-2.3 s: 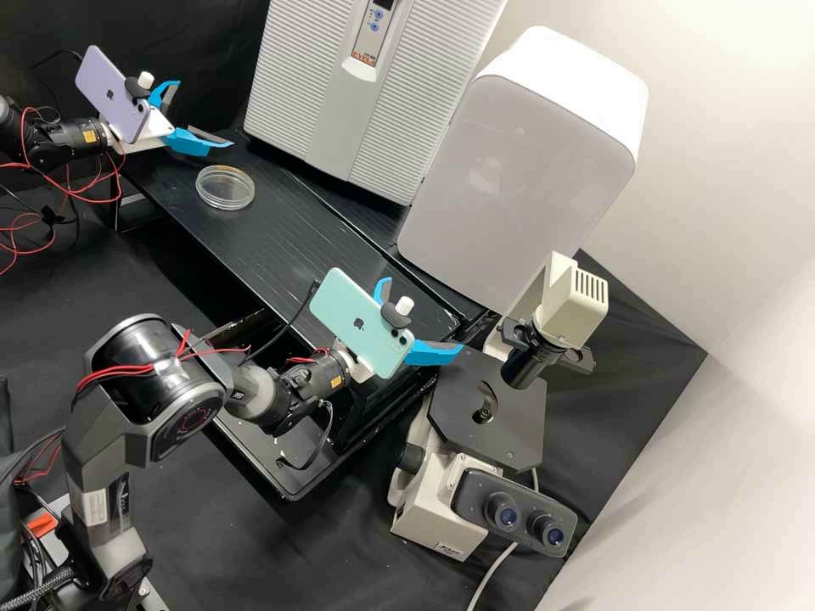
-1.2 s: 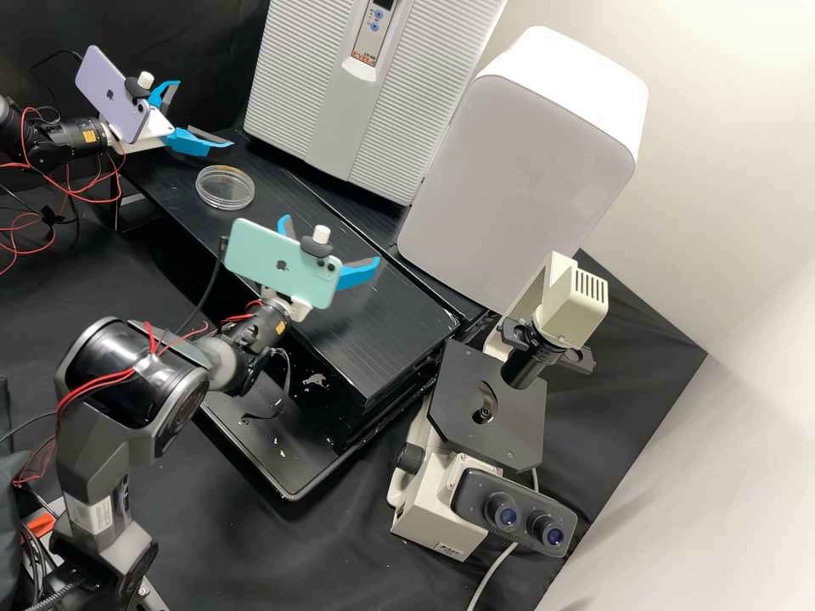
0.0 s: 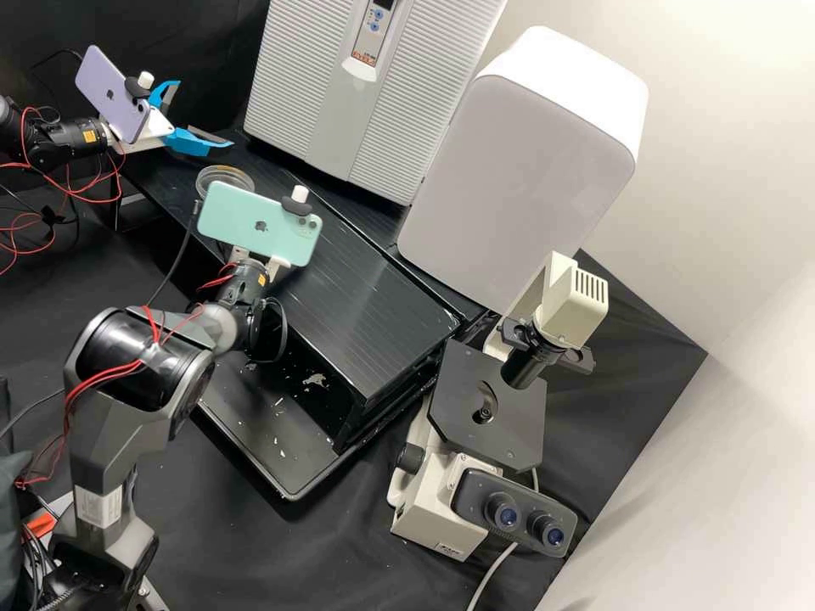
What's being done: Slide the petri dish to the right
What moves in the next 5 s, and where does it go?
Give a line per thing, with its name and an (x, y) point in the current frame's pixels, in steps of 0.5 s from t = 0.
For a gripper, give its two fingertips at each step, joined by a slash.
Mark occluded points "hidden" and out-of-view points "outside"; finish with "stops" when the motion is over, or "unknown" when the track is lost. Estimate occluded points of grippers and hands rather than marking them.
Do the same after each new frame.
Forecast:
robot's right gripper: (323, 228)/(230, 187) (325, 239)/(237, 197) (333, 218)/(241, 197) (313, 201)/(221, 169) (311, 199)/(220, 163) (304, 200)/(214, 169) (312, 201)/(226, 174) (313, 197)/(227, 174) (302, 185)/(212, 171) (283, 187)/(189, 187) (270, 170)/(169, 158)

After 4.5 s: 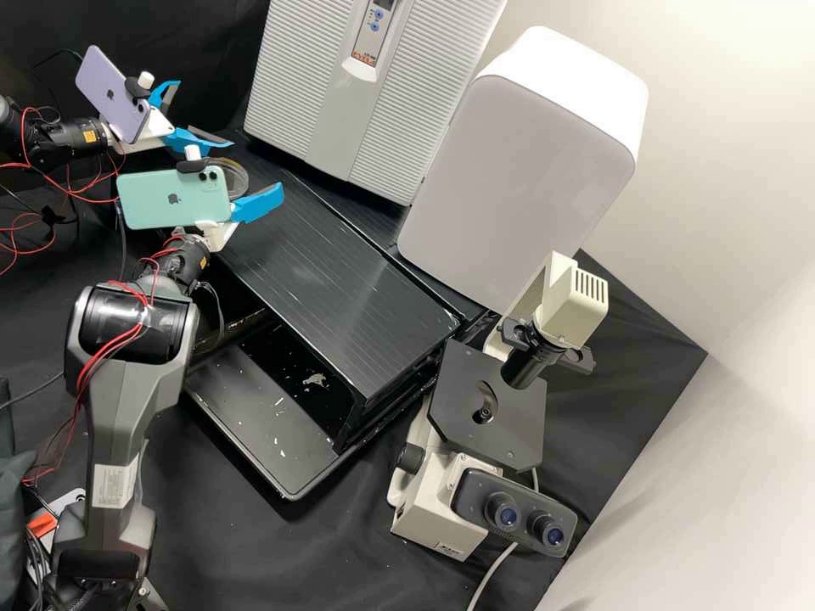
clear petri dish: (219, 180) hidden hidden hidden hidden hidden hidden hidden hidden (255, 191) (263, 202)
robot's right gripper: (282, 187)/(188, 187) (269, 169)/(168, 156) (276, 197)/(182, 163) (274, 192)/(179, 165) (279, 200)/(191, 159) (282, 201)/(193, 161) (278, 196)/(212, 167) (277, 196)/(211, 168) (282, 197)/(216, 170) (291, 209)/(227, 183) (300, 222)/(236, 199)

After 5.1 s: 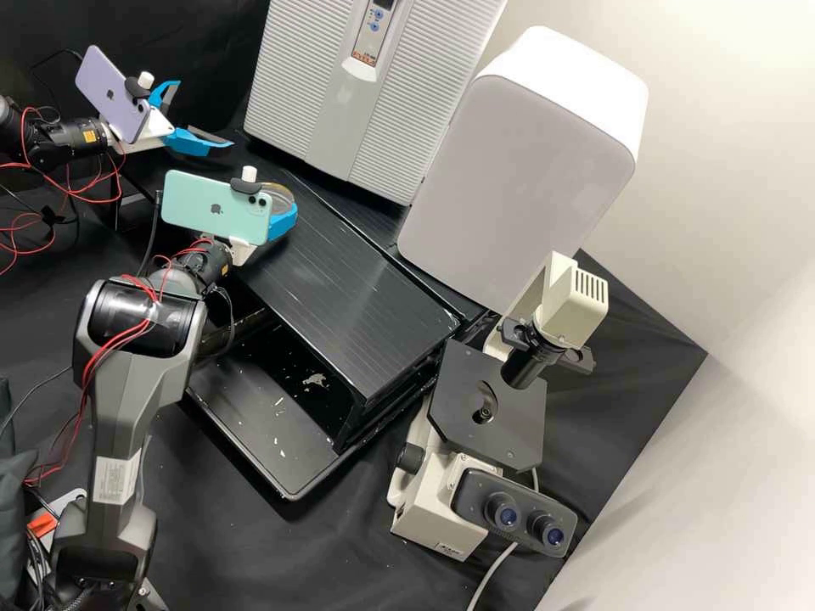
clear petri dish: (265, 205) (266, 205) (266, 205) hidden hidden (279, 215) (286, 224) (295, 238) (306, 248) (337, 265) (343, 268)
robot's right gripper: (300, 223)/(235, 201) (311, 229)/(224, 196) (317, 234)/(232, 197) (303, 224)/(239, 195) (306, 225)/(242, 196) (310, 226)/(246, 196) (317, 240)/(253, 212) (325, 272)/(262, 240) (334, 283)/(271, 252) (363, 303)/(304, 268) (369, 310)/(311, 274)

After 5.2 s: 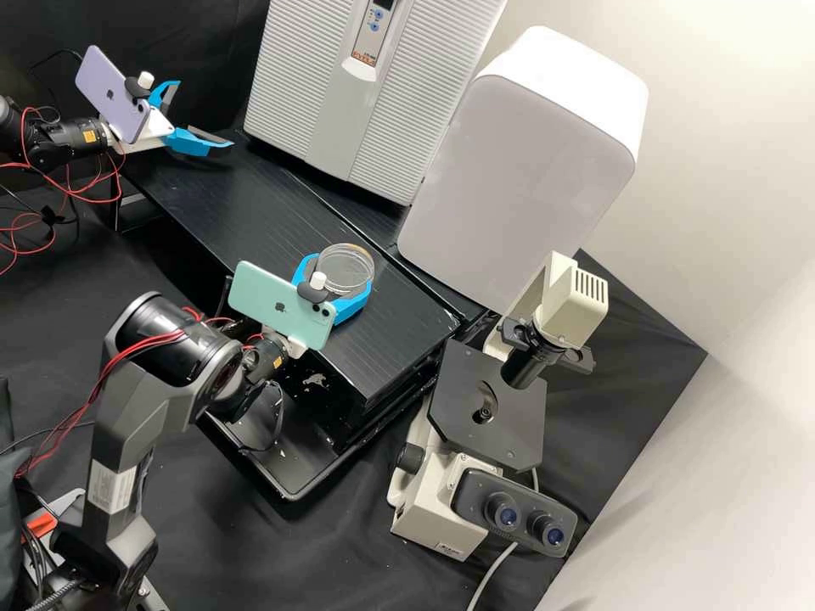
clear petri dish: (345, 269) (345, 271) (344, 274) (345, 274) (348, 275) (348, 275) (348, 275) (348, 275) (351, 278) (360, 284) (368, 287)
robot's right gripper: (370, 309)/(311, 274) (379, 317)/(299, 272) (378, 319)/(298, 273) (388, 331)/(309, 282) (401, 348)/(325, 289) (392, 316)/(312, 265) (393, 322)/(318, 267) (392, 324)/(317, 269) (395, 332)/(320, 277) (404, 351)/(331, 292) (410, 359)/(338, 297)

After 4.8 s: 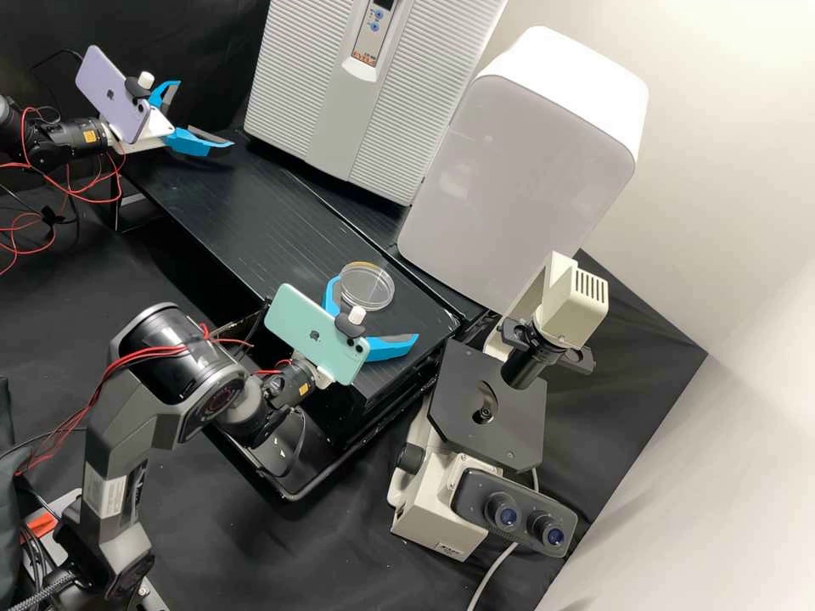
clear petri dish: (365, 286) (372, 288) (374, 287) (375, 286) (377, 285) (376, 287) (361, 300) (363, 307) stops
robot's right gripper: (408, 357)/(336, 296) (411, 353)/(342, 290) (410, 327)/(340, 269) (403, 311)/(351, 270) (403, 311)/(350, 269) (400, 313)/(348, 270) (387, 329)/(333, 286) (388, 336)/(332, 294) (394, 341)/(339, 299) (402, 352)/(327, 295) (404, 357)/(330, 297)

